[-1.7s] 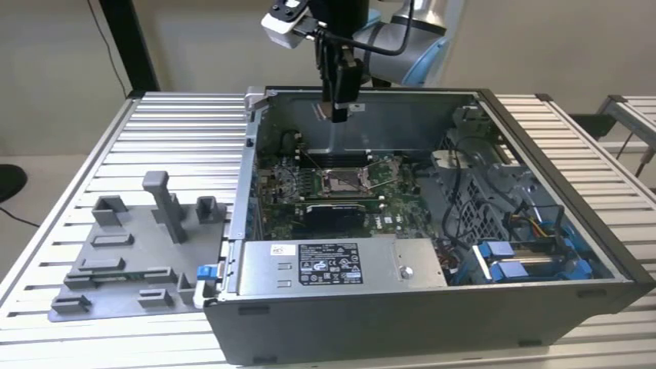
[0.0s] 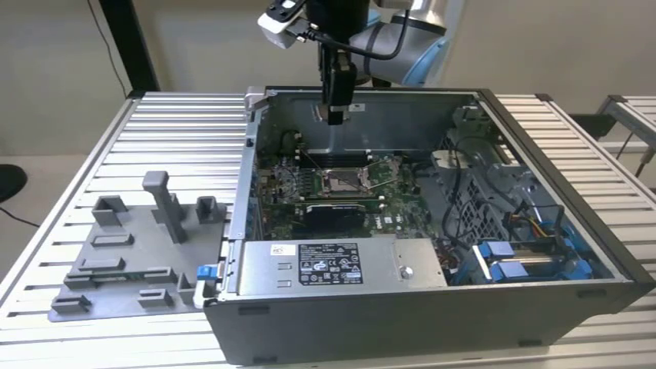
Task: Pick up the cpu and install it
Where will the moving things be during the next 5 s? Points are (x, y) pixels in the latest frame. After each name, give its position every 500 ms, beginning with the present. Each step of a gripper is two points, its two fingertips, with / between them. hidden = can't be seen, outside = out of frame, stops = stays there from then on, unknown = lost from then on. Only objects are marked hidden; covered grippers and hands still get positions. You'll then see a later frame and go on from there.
square silver CPU: (331, 113) (331, 115) (332, 116) (332, 118) (332, 120) (332, 122) (332, 124) (332, 126) stops
gripper: (332, 115)/(332, 115) (331, 117)/(331, 117) (331, 119)/(331, 119) (331, 120)/(331, 120) (331, 122)/(331, 122) (331, 124)/(331, 124) (331, 126)/(331, 126) (331, 128)/(331, 128) stops

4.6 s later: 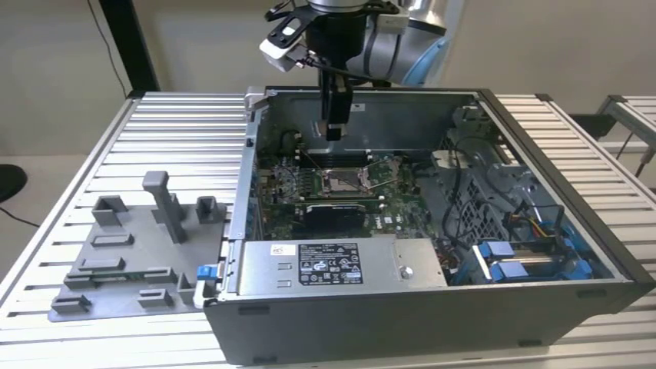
square silver CPU: (332, 129) (331, 131) (331, 132) (331, 133) (331, 135) (331, 136) (331, 137) (331, 138) stops
gripper: (330, 131)/(330, 131) (330, 132)/(330, 132) (330, 134)/(330, 134) (330, 135)/(330, 135) (330, 137)/(330, 137) (329, 138)/(329, 138) (329, 139)/(329, 139) (329, 140)/(329, 140) stops

